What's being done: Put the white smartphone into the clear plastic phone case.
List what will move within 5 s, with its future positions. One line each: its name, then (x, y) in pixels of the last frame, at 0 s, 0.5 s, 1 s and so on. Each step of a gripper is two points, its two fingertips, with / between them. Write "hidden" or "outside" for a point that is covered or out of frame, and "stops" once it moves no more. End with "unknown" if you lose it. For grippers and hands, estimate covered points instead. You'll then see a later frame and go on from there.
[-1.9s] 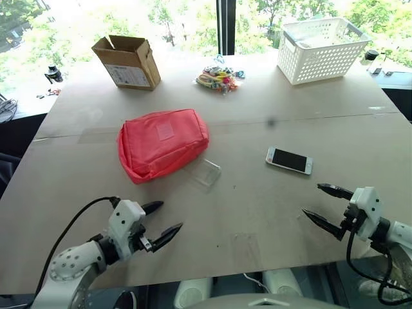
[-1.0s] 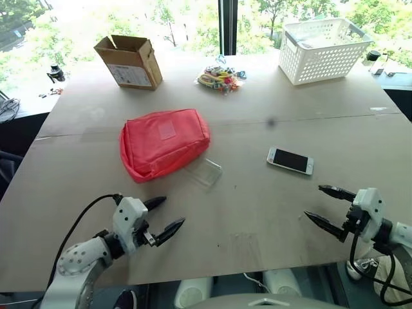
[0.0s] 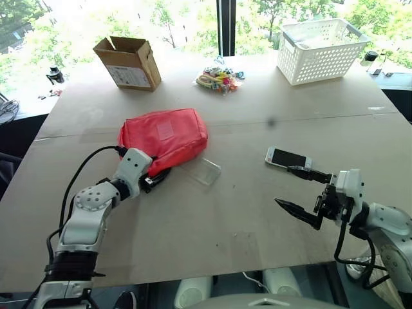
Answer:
red fabric pouch: (162, 143) (148, 122) (138, 104) (142, 109) stops
clear plastic phone case: (198, 167) (198, 167) (198, 167) (198, 167) (198, 166) (202, 165) (239, 186) (247, 192) stops
left gripper: (159, 156)/(171, 167) (152, 138)/(158, 144) (145, 124)/(152, 129) (179, 148)/(179, 168) (201, 164)/(197, 188) (207, 170)/(207, 174) (245, 194)/(245, 197) (250, 168)/(254, 188) (240, 146)/(249, 175) (233, 143)/(243, 173) (233, 154)/(242, 184)
right gripper: (287, 169)/(274, 199) (290, 160)/(274, 188) (293, 135)/(274, 160) (294, 164)/(280, 192) (294, 182)/(285, 212) (295, 179)/(285, 210) (317, 177)/(309, 209) (315, 158)/(304, 185) (303, 149)/(292, 172) (299, 151)/(290, 174) (300, 155)/(293, 175)

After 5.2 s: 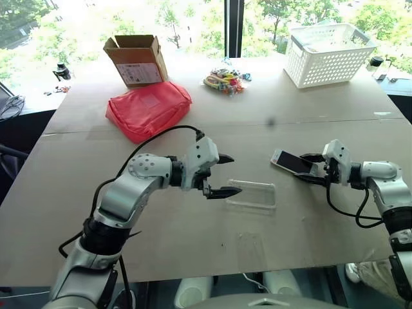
white smartphone: (294, 164) (287, 181) (274, 192) (269, 197) (269, 198) (270, 199) (269, 199) (268, 199) (267, 198) stops
left gripper: (234, 160)/(242, 190) (239, 152)/(247, 176) (252, 164)/(252, 167) (253, 188)/(252, 192) (251, 195)/(250, 198) (248, 191)/(248, 194) (235, 185)/(234, 188) (221, 179)/(220, 182) (227, 189)/(226, 192) stops
right gripper: (300, 156)/(294, 175) (291, 172)/(289, 195) (277, 180)/(276, 206) (272, 184)/(271, 211) (271, 184)/(270, 212) (274, 182)/(273, 212) (285, 192)/(284, 209) (295, 203)/(295, 205) (292, 202)/(292, 204) (281, 198)/(281, 201) (241, 185)/(242, 189)

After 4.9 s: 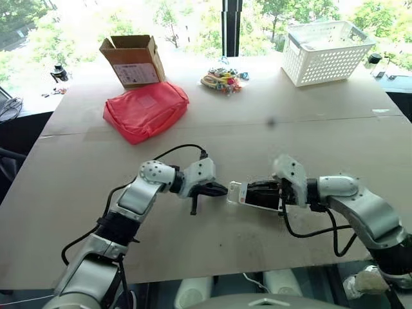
white smartphone: (264, 198) (264, 198) (264, 199) (264, 200) (267, 200) (264, 199) (257, 194) (257, 192) (255, 192) (252, 191) (248, 190)
left gripper: (228, 190)/(227, 193) (227, 188)/(227, 191) (226, 186)/(226, 189) (225, 184)/(225, 187) (227, 191)/(227, 194) (231, 195)/(231, 198) (230, 192)/(230, 195) (229, 188)/(228, 190) (237, 165)/(237, 168) (242, 186)/(241, 189) (240, 190)/(239, 193)
right gripper: (247, 185)/(247, 189) (241, 186)/(241, 190) (240, 187)/(240, 191) (239, 187)/(239, 191) (288, 205)/(289, 208) (294, 206)/(294, 209) (282, 196)/(282, 200) (283, 196)/(283, 199) (282, 175)/(281, 179) (272, 185)/(271, 189) (262, 192)/(262, 196)

